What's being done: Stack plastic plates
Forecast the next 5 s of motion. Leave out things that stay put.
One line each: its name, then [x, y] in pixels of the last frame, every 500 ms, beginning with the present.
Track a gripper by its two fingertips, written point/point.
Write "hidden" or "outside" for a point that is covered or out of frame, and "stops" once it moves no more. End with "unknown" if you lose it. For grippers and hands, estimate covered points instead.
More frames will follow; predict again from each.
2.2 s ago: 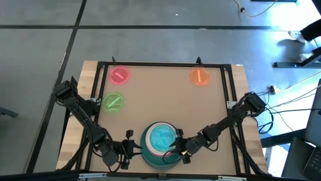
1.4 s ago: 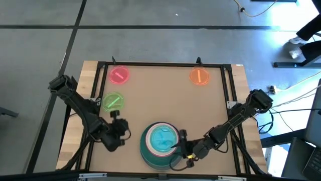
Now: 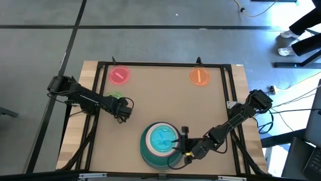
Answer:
translucent green plate: [113, 102] [114, 102] [131, 111] [148, 121] [158, 131] [161, 136] stops
robot's left gripper: [116, 107]/[119, 112] [120, 111]/[120, 111] [132, 117]/[132, 117] [144, 129]/[144, 129] [153, 144]/[153, 144] [155, 145]/[155, 145] [155, 144]/[154, 146] [155, 144]/[154, 148] [154, 150]/[153, 155] [157, 135]/[157, 139] [157, 129]/[157, 134]
robot's right gripper: [172, 147]/[172, 142] [172, 147]/[172, 142] [173, 147]/[173, 142] [178, 146]/[178, 141] [182, 141]/[183, 136] [182, 141]/[183, 136] [182, 141]/[183, 136] [182, 141]/[183, 136] [183, 138]/[184, 133] [195, 112]/[197, 108] [198, 93]/[201, 90]

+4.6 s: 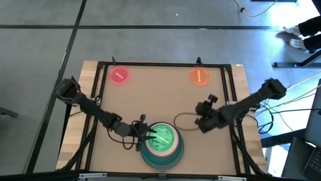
translucent orange plate: [200, 76] [200, 76] [200, 76] [200, 76] [199, 76] [191, 82] [178, 93] [167, 121] [163, 132] [161, 137] [161, 137]
robot's left gripper: [157, 133]/[157, 137] [157, 129]/[156, 133] [154, 130]/[154, 134] [154, 129]/[154, 133] [155, 128]/[154, 132] [154, 128]/[154, 132] [154, 128]/[154, 133] [153, 132]/[152, 136] [145, 130]/[145, 135] [147, 120]/[147, 124] [139, 96]/[142, 102]
robot's right gripper: [196, 107]/[198, 104] [199, 91]/[202, 88] [190, 84]/[194, 79] [190, 81]/[193, 78] [191, 80]/[193, 78] [189, 81]/[189, 81] [177, 96]/[177, 96] [171, 129]/[171, 129] [168, 143]/[168, 143] [167, 151]/[166, 148] [171, 150]/[169, 144]

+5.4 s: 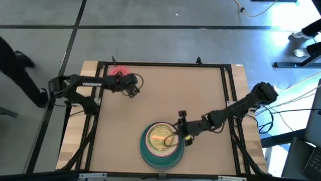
translucent pink plate: [119, 75] [119, 75] [119, 75] [133, 80] [148, 96] [158, 127] [161, 134] stops
robot's left gripper: [129, 82]/[133, 86] [123, 77]/[127, 81] [126, 79]/[127, 79] [138, 86]/[138, 86] [153, 101]/[153, 101] [157, 134]/[157, 134] [158, 147]/[158, 147] [158, 145]/[157, 148] [155, 135]/[154, 139] [148, 116]/[148, 120] [141, 104]/[141, 106]
robot's right gripper: [173, 133]/[172, 127] [172, 122]/[172, 117] [172, 121]/[172, 116] [175, 128]/[175, 122] [184, 136]/[184, 130] [188, 144]/[189, 138] [189, 147]/[189, 141] [189, 147]/[189, 141] [188, 142]/[188, 135] [185, 128]/[186, 121] [183, 117]/[183, 115]

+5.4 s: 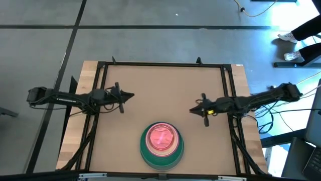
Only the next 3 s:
robot's left gripper: [135, 95]/[135, 95] [132, 93]/[132, 93] [127, 90]/[127, 90] stops
robot's right gripper: [189, 112]/[189, 111] [198, 105]/[198, 105] [199, 101]/[199, 101] stops

